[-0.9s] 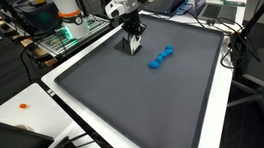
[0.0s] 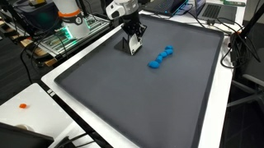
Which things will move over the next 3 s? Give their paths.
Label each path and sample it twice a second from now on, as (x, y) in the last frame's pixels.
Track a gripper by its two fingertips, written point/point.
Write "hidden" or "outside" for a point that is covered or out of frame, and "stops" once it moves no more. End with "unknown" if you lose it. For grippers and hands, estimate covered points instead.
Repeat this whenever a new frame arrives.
gripper: (135, 40)/(139, 41) (131, 38)/(143, 39) (126, 32)/(141, 35) (127, 24)/(146, 22) (139, 10)/(160, 2) (153, 1)/outside (155, 2)/outside

